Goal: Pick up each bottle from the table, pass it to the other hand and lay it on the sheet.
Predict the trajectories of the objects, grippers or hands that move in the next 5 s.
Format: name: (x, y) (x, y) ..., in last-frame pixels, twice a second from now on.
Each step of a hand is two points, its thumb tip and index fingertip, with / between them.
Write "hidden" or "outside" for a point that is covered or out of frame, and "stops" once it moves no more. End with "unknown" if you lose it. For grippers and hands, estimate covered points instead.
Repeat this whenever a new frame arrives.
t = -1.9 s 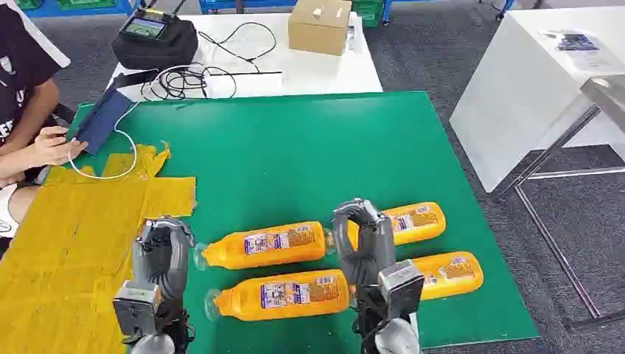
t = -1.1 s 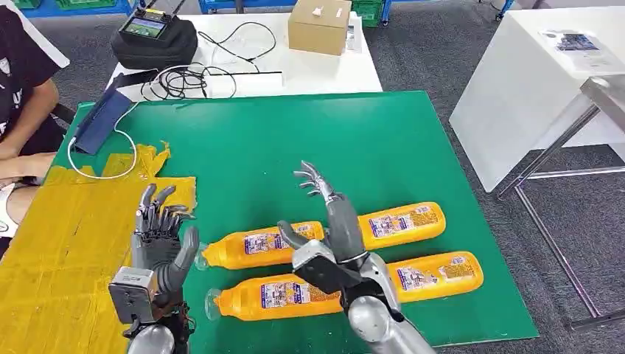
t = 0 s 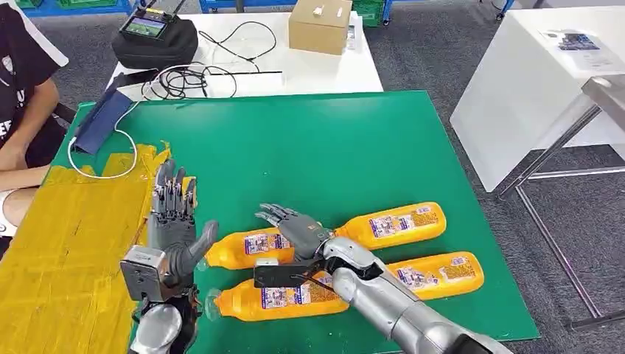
orange detergent bottle: (264, 246) (264, 246) (266, 242) (269, 235) (274, 219) (281, 195) (287, 170) (249, 200) (224, 219) (219, 223) (215, 227)
left robot hand: (213, 222)/(192, 180) (216, 223)/(195, 181) (223, 224)/(202, 185) (229, 225)/(207, 187) (230, 226)/(209, 189) (230, 229)/(208, 191) (229, 232)/(207, 194) (235, 234)/(211, 194) (237, 236)/(214, 195) (236, 236)/(217, 197) (234, 236)/(219, 200)
right robot hand: (272, 259)/(256, 214) (272, 259)/(256, 215) (275, 258)/(261, 211) (278, 254)/(267, 210) (280, 242)/(276, 202) (283, 222)/(291, 181) (286, 202)/(306, 159) (261, 234)/(268, 186) (245, 255)/(245, 202) (242, 258)/(241, 205) (239, 261)/(237, 207)

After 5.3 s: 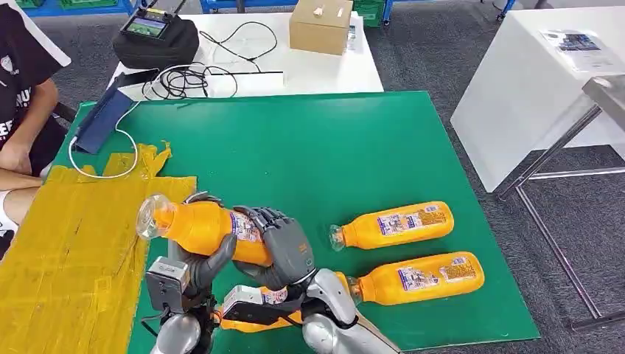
orange detergent bottle: (212, 230) (189, 218) (167, 196) (174, 195) (163, 211) (142, 215) (138, 215) (139, 218) (139, 221) (148, 205) (168, 131)
left robot hand: (232, 236)/(221, 201) (212, 220)/(193, 187) (190, 201)/(173, 168) (192, 211)/(190, 170) (189, 225)/(199, 185) (175, 227)/(179, 185) (176, 224)/(174, 177) (185, 215)/(169, 161) (194, 206)/(164, 146) (193, 211)/(153, 150) (196, 212)/(154, 153)
right robot hand: (237, 263)/(234, 208) (231, 260)/(254, 182) (258, 244)/(290, 166) (262, 240)/(294, 161) (256, 241)/(285, 161) (253, 244)/(279, 166) (254, 253)/(272, 176) (269, 285)/(265, 215) (284, 316)/(258, 254) (306, 316)/(276, 260) (313, 305)/(285, 251)
human hand on the right: (41, 178)/(49, 184) (41, 178)/(49, 184) (41, 178)/(49, 184) (41, 178)/(49, 184) (41, 178)/(49, 184) (41, 178)/(49, 184) (42, 176)/(50, 183) (49, 169)/(58, 177) (55, 161)/(65, 172) (113, 180)/(109, 214) (147, 126)/(165, 147)

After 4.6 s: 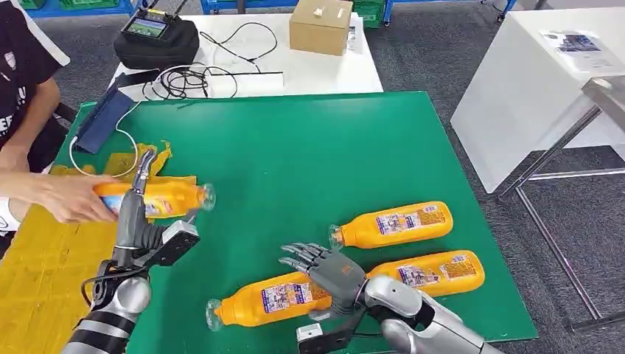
orange detergent bottle: (151, 199) (172, 114) (181, 80) stops
orange detergent bottle: (281, 298) (279, 290) (278, 286) (274, 274) (269, 248) (264, 218) (275, 190) (269, 185) (238, 198) (221, 204) (212, 200)
left robot hand: (193, 214)/(153, 152) (196, 212)/(155, 153) (198, 209)/(154, 152) (199, 208)/(155, 150) (202, 209)/(158, 152) (204, 213)/(161, 155) (203, 217)/(179, 168) (208, 224)/(205, 180) (221, 228)/(223, 170) (229, 226)/(232, 171) (227, 216)/(218, 166)
right robot hand: (310, 315)/(279, 260) (314, 302)/(286, 249) (311, 298)/(287, 246) (304, 290)/(283, 245) (297, 273)/(284, 230) (291, 254)/(289, 207) (289, 235)/(304, 188) (281, 233)/(301, 182) (259, 245)/(273, 191) (246, 252)/(256, 197) (243, 256)/(260, 192)
human hand on the right: (119, 180)/(117, 216) (154, 112)/(176, 130) (170, 87)/(201, 98) (80, 105)/(94, 117) (23, 132)/(27, 145) (30, 158)/(36, 171) (32, 169)/(40, 181) stops

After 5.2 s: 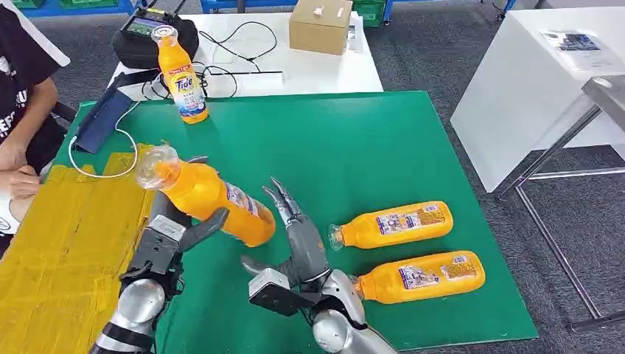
orange detergent bottle: (207, 198) (182, 158) (163, 187) (145, 215) (145, 215) (148, 204) (148, 204) (151, 204) (168, 121) (182, 104) (182, 104)
left robot hand: (225, 210)/(207, 158) (193, 182)/(182, 134) (185, 205)/(181, 161) (176, 228)/(180, 189) (176, 228)/(179, 188) (184, 228)/(186, 176) (203, 214)/(183, 158) (206, 213)/(179, 175) (209, 223)/(186, 184) (214, 227)/(191, 183) (216, 228)/(193, 183)
right robot hand: (242, 259)/(264, 188) (263, 241)/(296, 166) (271, 237)/(307, 163) (280, 234)/(318, 159) (279, 235)/(315, 162) (280, 237)/(312, 168) (304, 242)/(322, 178) (345, 248)/(348, 188) (385, 250)/(382, 193) (403, 250)/(395, 199) (408, 248)/(397, 202)
human hand on the right: (32, 169)/(40, 181) (32, 169)/(40, 181) (32, 169)/(40, 180) (32, 168)/(40, 180) (33, 168)/(42, 180) (32, 168)/(40, 180) (15, 140)/(26, 160) (101, 178)/(112, 201) (151, 126)/(180, 148) (146, 96)/(170, 105) (70, 43)/(84, 53)

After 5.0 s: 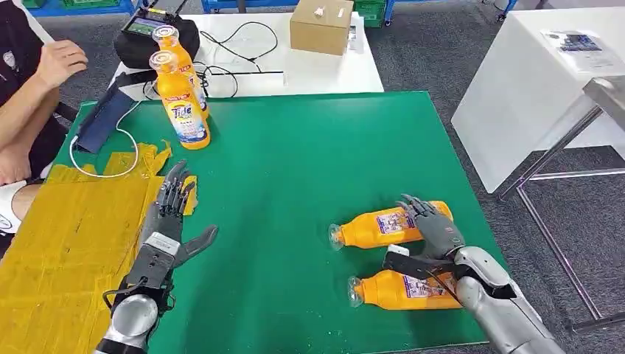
orange detergent bottle: (394, 226) (394, 213) (393, 206) (370, 159) (333, 157) (296, 169) (262, 187) (228, 204) (224, 208) (211, 200) (144, 204)
left robot hand: (216, 228)/(193, 183) (218, 225)/(195, 183) (220, 224)/(196, 184) (226, 238)/(204, 190) (232, 239)/(212, 189) (237, 236)/(220, 186) (241, 233)/(226, 184) (245, 230)/(233, 182) (251, 232)/(239, 182) (221, 225)/(217, 174) (159, 221)/(163, 178)
right robot hand: (408, 248)/(397, 202) (410, 235)/(407, 196) (408, 229)/(405, 192) (365, 200)/(391, 161) (331, 203)/(359, 161) (302, 215)/(324, 171) (277, 231)/(290, 183) (251, 246)/(257, 195) (250, 251)/(254, 199) (265, 245)/(289, 174) (306, 218)/(353, 148)
human hand on the right: (70, 43)/(84, 53) (127, 71)/(144, 81) (123, 73)/(143, 85) (124, 72)/(142, 84) (124, 72)/(142, 84) (124, 72)/(142, 84) outside outside outside (8, 194)/(6, 209) (23, 182)/(30, 194)
human hand on the left: (30, 174)/(21, 180) (29, 173)/(21, 180) (30, 173)/(21, 181) (31, 173)/(21, 180) (31, 173)/(21, 180) (32, 174)/(23, 182) (34, 178)/(27, 187) stops

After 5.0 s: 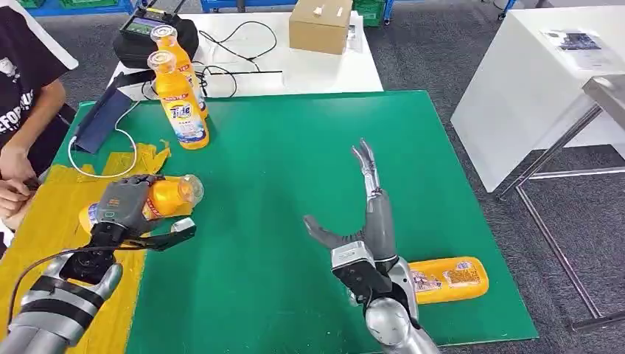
orange detergent bottle: (144, 204) (140, 206) (136, 207) (135, 207) (108, 124) (100, 38) (134, 73) (134, 78) stops
left robot hand: (159, 221)/(163, 178) (163, 223)/(166, 176) (166, 226)/(169, 174) (182, 207)/(176, 153) (197, 206)/(169, 149) (206, 216)/(156, 162) (208, 214)/(155, 160) (202, 215)/(148, 161) (188, 218)/(132, 169) (181, 219)/(116, 172) (174, 214)/(107, 168)
right robot hand: (306, 218)/(353, 148) (301, 219)/(345, 148) (297, 221)/(338, 148) (280, 258)/(301, 177) (297, 304)/(298, 227) (331, 305)/(336, 239) (339, 307)/(339, 246) (350, 321)/(338, 260) (381, 320)/(371, 259) (408, 310)/(401, 251) (422, 301)/(416, 242)
human hand on the right: (23, 182)/(30, 194) (28, 159)/(34, 169) (32, 137)/(38, 144) (81, 182)/(91, 197) (76, 128)/(114, 152) (87, 58)/(133, 70) (129, 56)/(143, 68) (78, 52)/(94, 61) (66, 90)/(75, 99) (70, 96)/(79, 104) (72, 98)/(81, 106)

